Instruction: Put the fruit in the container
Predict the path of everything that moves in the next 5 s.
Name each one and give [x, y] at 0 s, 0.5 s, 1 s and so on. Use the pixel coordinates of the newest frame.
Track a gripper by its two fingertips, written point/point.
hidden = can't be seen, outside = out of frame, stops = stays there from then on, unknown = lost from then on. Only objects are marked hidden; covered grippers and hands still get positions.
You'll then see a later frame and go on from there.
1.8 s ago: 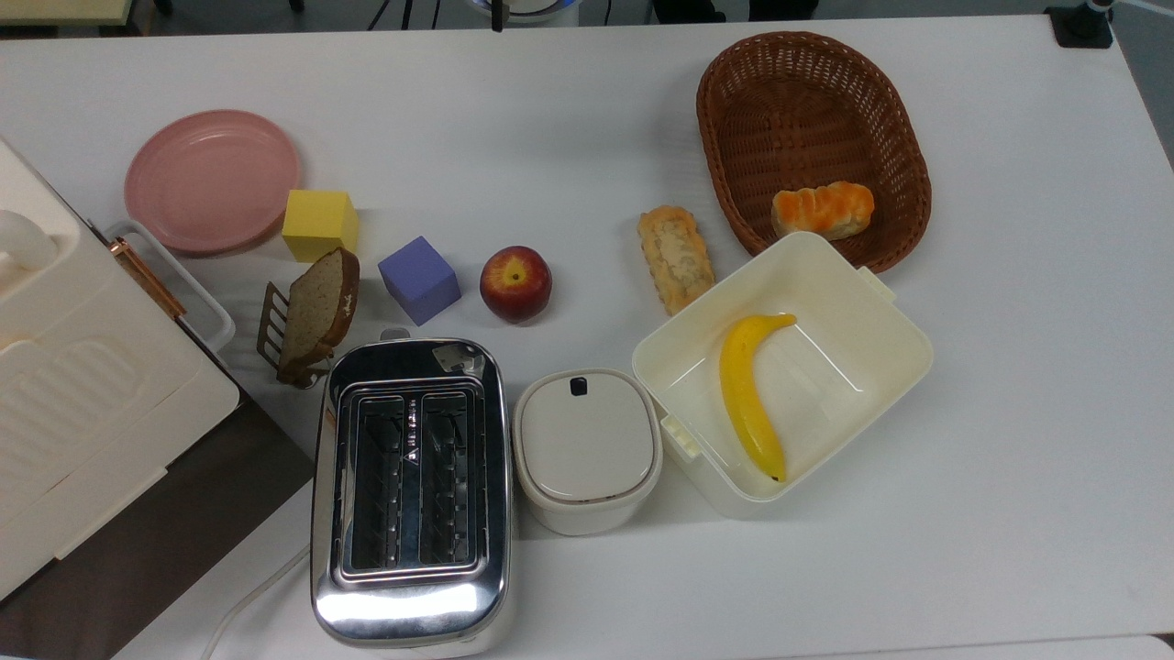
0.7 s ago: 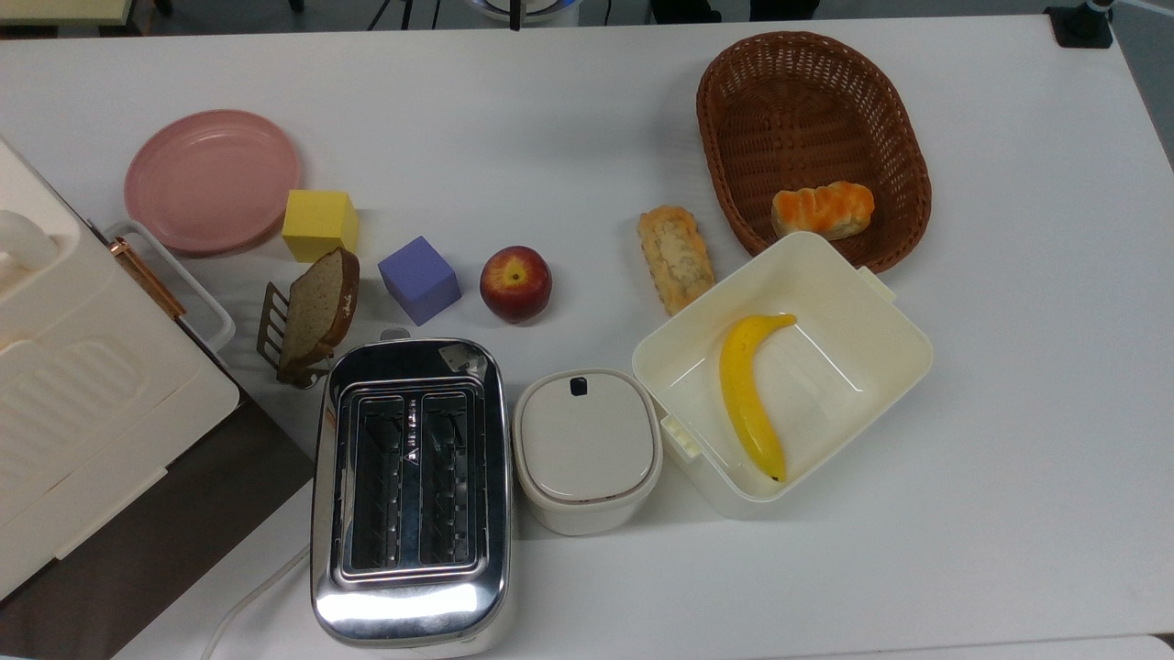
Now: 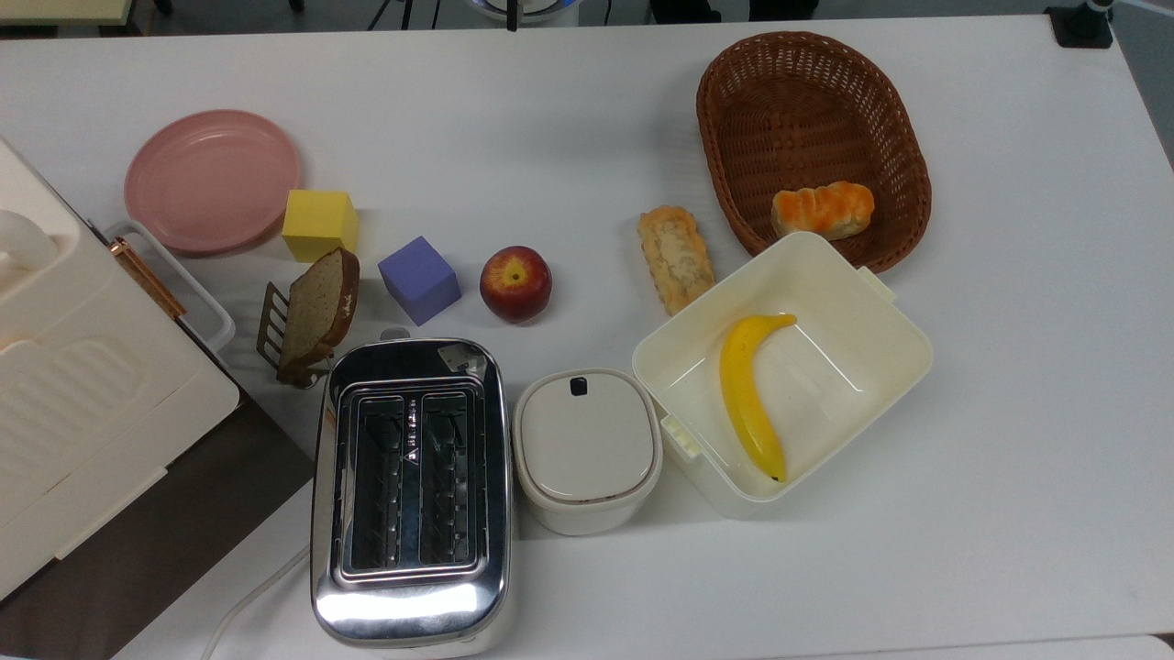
gripper: outside/[507, 25] outside/[508, 26] [406, 2]/[508, 29] [408, 7]/[509, 34] [434, 46]/[534, 69] [488, 106]/[583, 122] [491, 122]/[586, 137] [489, 122]/[584, 138] [535, 194]/[624, 203] [492, 226]/[577, 238] [475, 226]/[557, 240]

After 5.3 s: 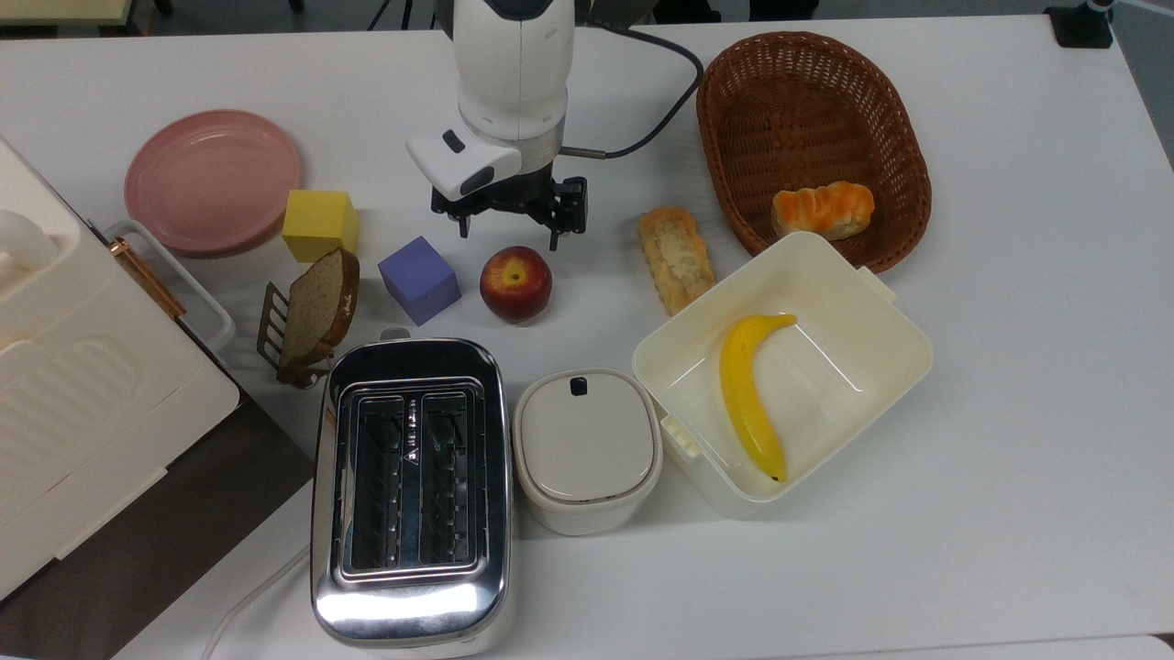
red apple: [516, 284] [512, 286] [508, 286] [511, 286] [573, 235] [683, 219] [730, 251] [783, 278] [774, 311] [766, 370] [804, 413]
yellow banana: [748, 391] [748, 391] [748, 391] [748, 391] [748, 391] [748, 391] [748, 391] [748, 391] [748, 391] [735, 389] [721, 393]
gripper: [469, 230]/[551, 242] [470, 267]/[548, 276] [476, 276]/[544, 282] [478, 276]/[545, 282] [528, 225]/[610, 232] [637, 213]/[722, 211] [683, 249]/[768, 242] [738, 279]/[816, 266] [744, 292]/[821, 277] [740, 291]/[826, 274] [708, 268]/[798, 259]

